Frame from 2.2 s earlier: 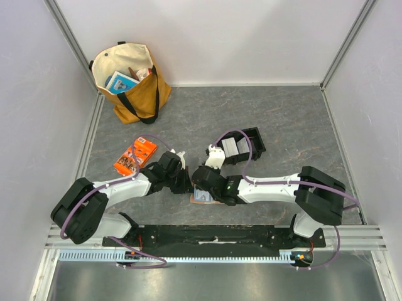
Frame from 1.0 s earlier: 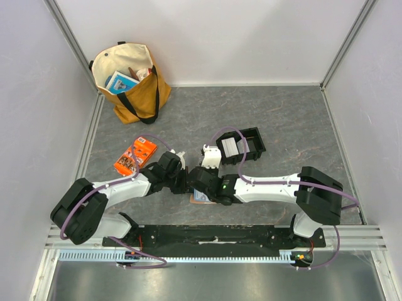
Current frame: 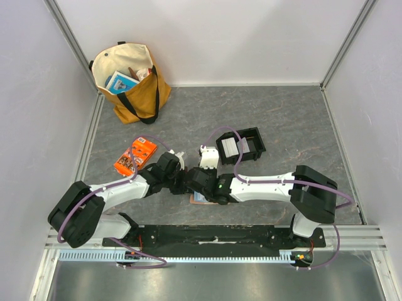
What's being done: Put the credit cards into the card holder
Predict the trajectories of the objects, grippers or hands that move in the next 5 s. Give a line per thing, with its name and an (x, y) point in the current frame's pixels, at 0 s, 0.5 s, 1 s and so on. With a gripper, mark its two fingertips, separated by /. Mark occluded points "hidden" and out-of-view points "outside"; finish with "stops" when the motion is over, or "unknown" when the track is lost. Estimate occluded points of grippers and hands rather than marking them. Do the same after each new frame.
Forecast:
pale grey credit card: (199, 191) hidden hidden (222, 177) (227, 175) (230, 183) (228, 184) (221, 184) (210, 178) (213, 176) (218, 186)
robot's right gripper: (201, 176)/(201, 176) (205, 175)/(205, 175) (213, 173)/(213, 173) (222, 179)/(222, 179) (229, 174)/(229, 174) (233, 181)/(233, 181) (229, 182)/(229, 182) (222, 182)/(222, 182) (199, 179)/(199, 179) (220, 169)/(220, 169) (218, 185)/(218, 185)

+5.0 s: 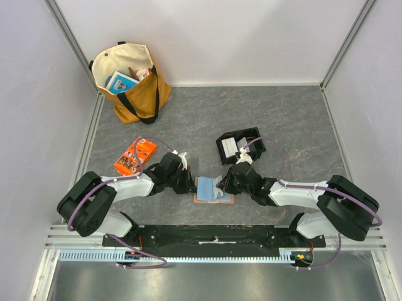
pale grey credit card: (218, 187) (217, 187) (217, 188) (214, 189) (213, 190) (208, 189) (206, 189) stops
robot's right gripper: (218, 185)/(218, 185) (216, 186)/(216, 186) (216, 187)/(216, 187) (211, 187)/(211, 187) (215, 183)/(222, 185) (209, 185)/(214, 186) (209, 185)/(214, 186) (233, 135)/(244, 137) (233, 143)/(245, 145) (235, 138)/(248, 140) (228, 137)/(241, 140)

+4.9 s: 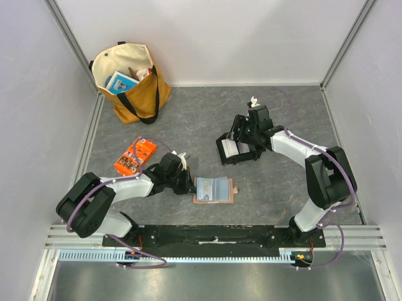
pale grey credit card: (243, 145) (243, 145) (242, 145) (242, 145) (241, 145) (240, 145) hidden hidden hidden (216, 178) (205, 191)
robot's right gripper: (229, 137)/(241, 139) (224, 140)/(236, 144) (225, 140)/(234, 143) (232, 142)/(233, 142) (237, 141)/(237, 141) (237, 147)/(237, 147) (236, 138)/(236, 138) (236, 141)/(236, 141) (231, 148)/(231, 148) (217, 173)/(217, 173) (202, 182)/(202, 182)

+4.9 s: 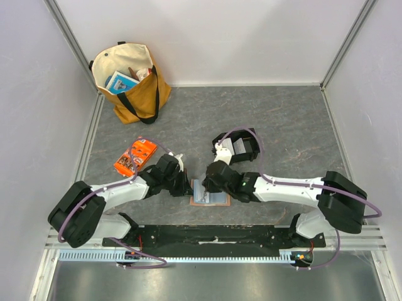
pale grey credit card: (205, 191) (202, 193) (202, 194) (208, 179) (208, 181) (207, 177) (204, 176) (203, 176) (203, 180) (202, 188) (202, 191)
robot's left gripper: (194, 194)/(194, 194) (194, 194)/(194, 194) (194, 194)/(194, 194) (183, 194)/(192, 193) (178, 183)/(191, 181) (191, 180)/(196, 177) (199, 173)/(200, 172) (200, 175)/(200, 175) (199, 181)/(199, 181) (200, 187)/(200, 187) (199, 190)/(199, 190)
robot's right gripper: (204, 182)/(204, 182) (198, 179)/(198, 179) (199, 178)/(199, 178) (209, 177)/(209, 177) (208, 178)/(208, 178) (208, 175)/(208, 175) (205, 173)/(205, 173) (204, 172)/(204, 172) (214, 173)/(217, 174) (218, 187)/(218, 187) (220, 190)/(220, 190)

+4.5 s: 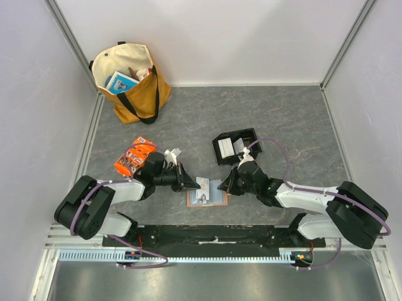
pale grey credit card: (202, 189) (202, 191) (203, 192) (202, 191) (204, 192) (205, 194) (205, 192) (207, 193) (209, 194) stops
robot's left gripper: (200, 187)/(200, 187) (199, 190)/(199, 190) (201, 190)/(201, 190) (200, 189)/(200, 189) (201, 190)/(201, 190) (202, 193)/(202, 193) (203, 189)/(203, 189) (205, 192)/(205, 192) (205, 191)/(205, 191) (209, 192)/(209, 192) (207, 194)/(210, 192)

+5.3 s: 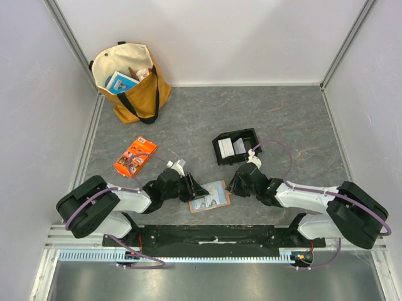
tan card holder with blue sleeves: (209, 196) (209, 196) (210, 197) (208, 196) (203, 195) (197, 196) (197, 196) (198, 196) (200, 195) stops
pale grey credit card: (200, 198) (200, 198) (202, 200) (199, 197) (195, 193) (188, 193) (188, 193) (189, 192) (191, 192) hidden hidden
robot's left gripper: (205, 194)/(208, 193) (210, 193)/(213, 192) (213, 195)/(216, 193) (217, 196)/(219, 195) (207, 195)/(214, 193) (195, 192)/(207, 190) (172, 186)/(186, 182) (179, 188)/(189, 185) (183, 189)/(185, 189) (190, 186)/(191, 186) (188, 190)/(188, 190)
robot's right gripper: (227, 188)/(229, 188) (225, 188)/(227, 189) (224, 187)/(226, 188) (225, 187)/(227, 187) (226, 185)/(229, 185) (212, 192)/(214, 192) (207, 191)/(209, 191) (208, 188)/(210, 189) stops

